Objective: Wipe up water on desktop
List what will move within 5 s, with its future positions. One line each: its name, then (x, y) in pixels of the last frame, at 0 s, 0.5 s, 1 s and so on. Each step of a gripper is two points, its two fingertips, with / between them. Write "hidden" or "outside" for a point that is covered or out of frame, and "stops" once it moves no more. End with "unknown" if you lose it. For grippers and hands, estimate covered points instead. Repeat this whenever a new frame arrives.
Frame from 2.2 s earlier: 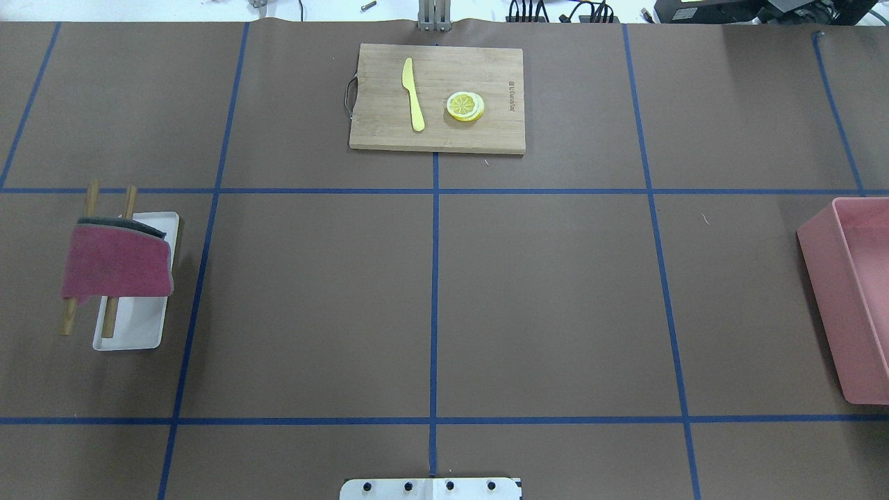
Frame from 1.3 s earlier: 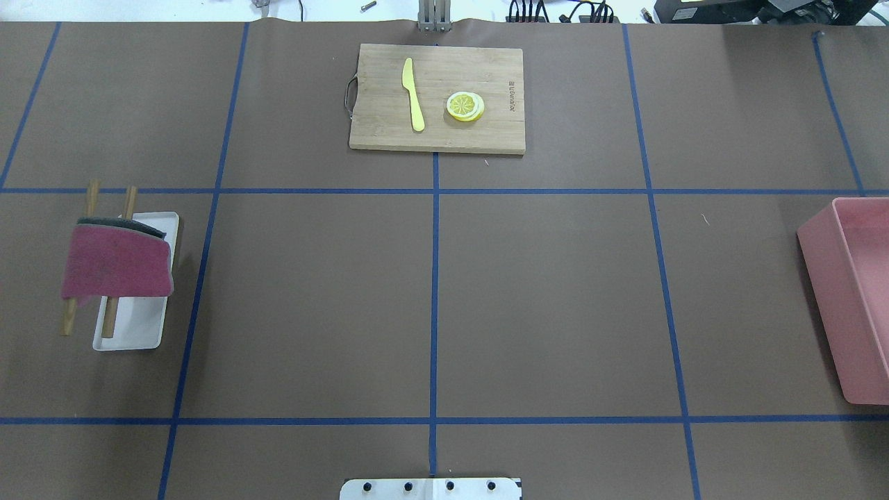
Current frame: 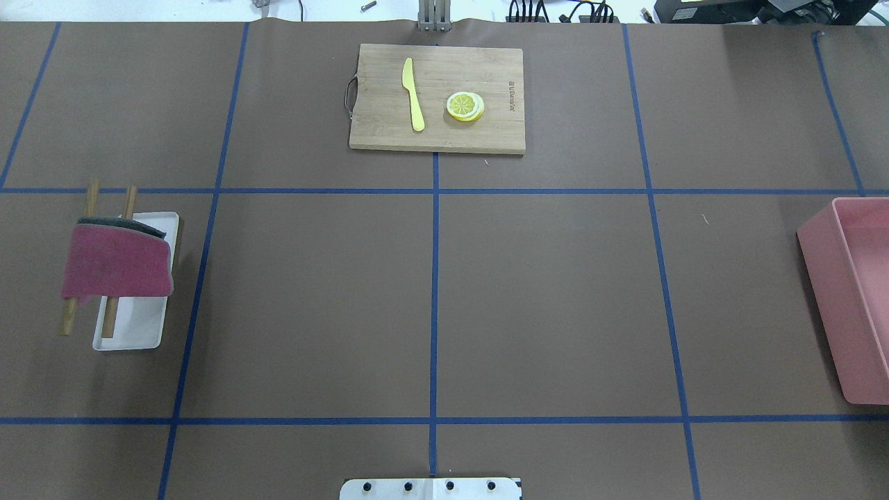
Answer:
pink cloth: (118, 258) (118, 258) (118, 258) (118, 258) (118, 258) (117, 258) (115, 258) (113, 257) (112, 256) (146, 230) (318, 214)
robot's left gripper: outside outside outside outside/(41, 223) (17, 243)/(69, 231) (43, 243)/(88, 234) (64, 246)/(91, 241) (76, 244)/(81, 243) (84, 239)/(85, 239) (146, 188)/(147, 188) (312, 180)/(314, 179)

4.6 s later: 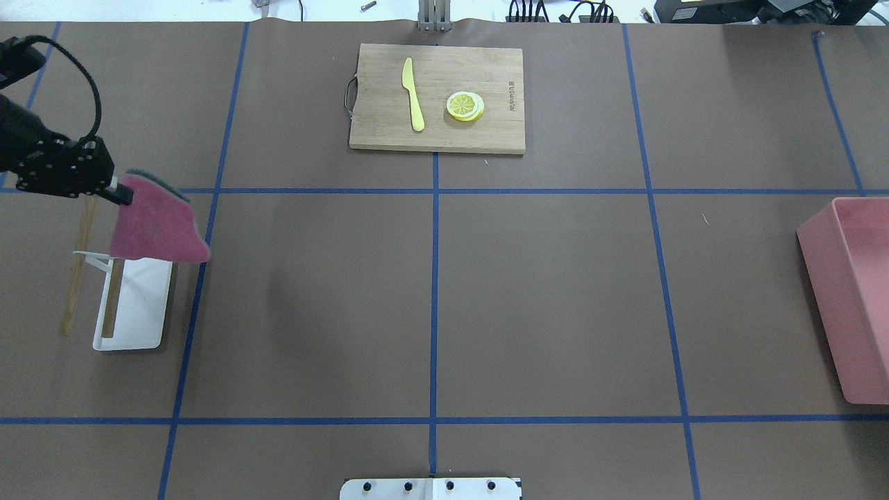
pink cloth: (157, 222) (359, 212) (444, 214) (540, 202) (571, 214) (583, 211) (593, 209) (599, 207) (602, 205) (602, 209) (593, 233)
robot's left gripper: (170, 179)/(172, 178) (350, 181)/(352, 181) (485, 175)/(487, 174) (542, 164)/(544, 163) (564, 177)/(565, 176) (577, 175)/(578, 173) (587, 172)/(588, 170) (590, 171)/(591, 169) (590, 172)/(591, 170) (552, 192)/(582, 147) (468, 198)/(508, 133)
robot's right gripper: outside outside (766, 215)/(795, 194) (641, 226)/(677, 205) (592, 236)/(629, 211) (585, 243)/(620, 215) (590, 238)/(623, 210) (596, 232)/(617, 214) (609, 227)/(611, 226) (611, 228)/(613, 227) (598, 254)/(600, 254)

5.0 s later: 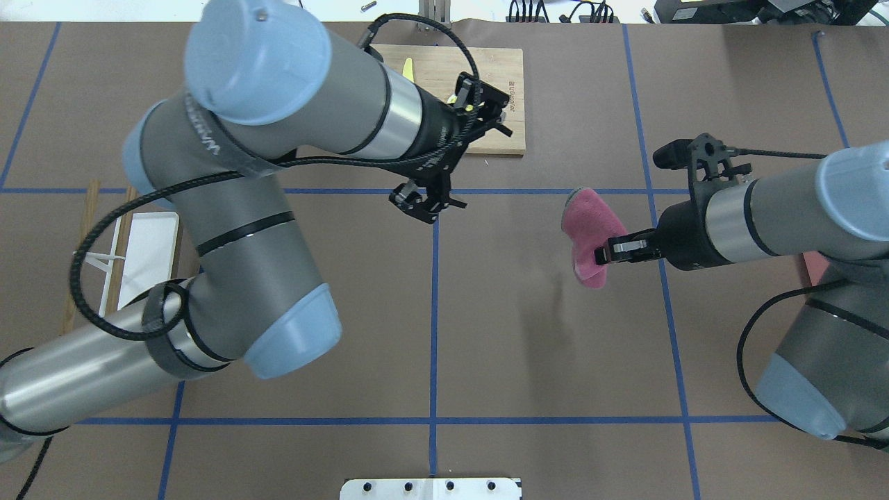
pink cloth: (592, 235) (562, 261) (525, 327) (593, 329) (638, 328) (570, 350) (530, 354) (550, 332) (542, 324) (533, 316) (537, 301)
robot's left gripper: (463, 197)/(504, 134) (319, 182)/(366, 134) (194, 171)/(242, 136) (100, 181)/(155, 159) outside/(28, 180) outside outside/(2, 201) outside/(5, 202) outside/(6, 201) stops
robot's right gripper: (596, 256)/(599, 256) (529, 318)/(531, 318) (512, 371)/(515, 371) (609, 344)/(612, 344) (674, 341)/(676, 341) (546, 371)/(548, 372) (486, 366)/(489, 367) (600, 343)/(602, 343) (675, 343)/(678, 343) (559, 345)/(562, 345) (559, 305)/(562, 305)

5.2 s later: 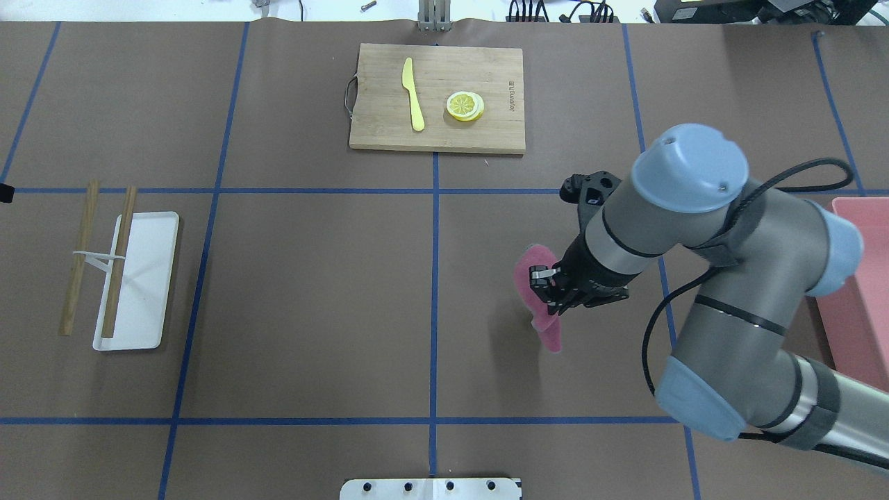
pink cloth: (542, 294) (730, 261) (793, 274) (840, 293) (882, 310) stops
robot's left gripper: outside/(7, 194) outside/(6, 197) outside/(6, 197) outside/(6, 197) outside/(4, 198) outside outside outside outside outside outside
robot's right gripper: (593, 293)/(596, 293) (746, 274)/(749, 275) outside outside outside outside outside outside outside outside outside

